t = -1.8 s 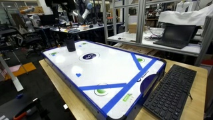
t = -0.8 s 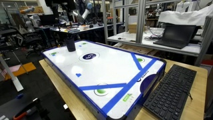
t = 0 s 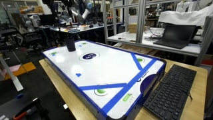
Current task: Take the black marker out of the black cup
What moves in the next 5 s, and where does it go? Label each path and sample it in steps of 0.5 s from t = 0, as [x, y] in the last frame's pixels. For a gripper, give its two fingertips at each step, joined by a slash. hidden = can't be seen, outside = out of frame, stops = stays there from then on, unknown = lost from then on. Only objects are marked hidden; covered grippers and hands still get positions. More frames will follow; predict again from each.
robot gripper: [56, 26]/[68, 23] [57, 24]/[68, 22] [60, 24]/[71, 22] [63, 24]/[74, 23] [64, 25]/[75, 24] [65, 26]/[75, 25] [64, 27]/[75, 27] [63, 28]/[73, 29] [65, 31]/[74, 32] [65, 34]/[72, 35] [64, 36]/[70, 38]

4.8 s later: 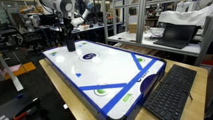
black marker: [69, 42] [69, 42] [70, 42] [70, 42] [70, 42] [69, 42] [69, 42] [69, 42] [69, 42] [69, 41] [69, 34]
robot gripper: [64, 35]/[70, 37] [65, 37]/[69, 39] [68, 39]/[72, 41] [67, 39]/[70, 40] [66, 38]/[69, 39] [66, 38]/[70, 40] [66, 39]/[70, 40] [66, 39]/[70, 40] [67, 39]/[70, 40] [67, 38]/[69, 38] [66, 31]/[68, 31]

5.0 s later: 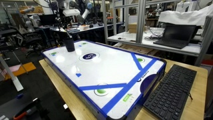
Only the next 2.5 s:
black marker: [69, 34] [75, 35] [76, 43] [75, 52] [76, 54] [76, 54]
robot gripper: [66, 31]/[68, 31] [72, 31]/[74, 31] [73, 39]/[75, 39] [73, 49]/[75, 48] [69, 47]/[77, 46] [68, 41]/[79, 39]

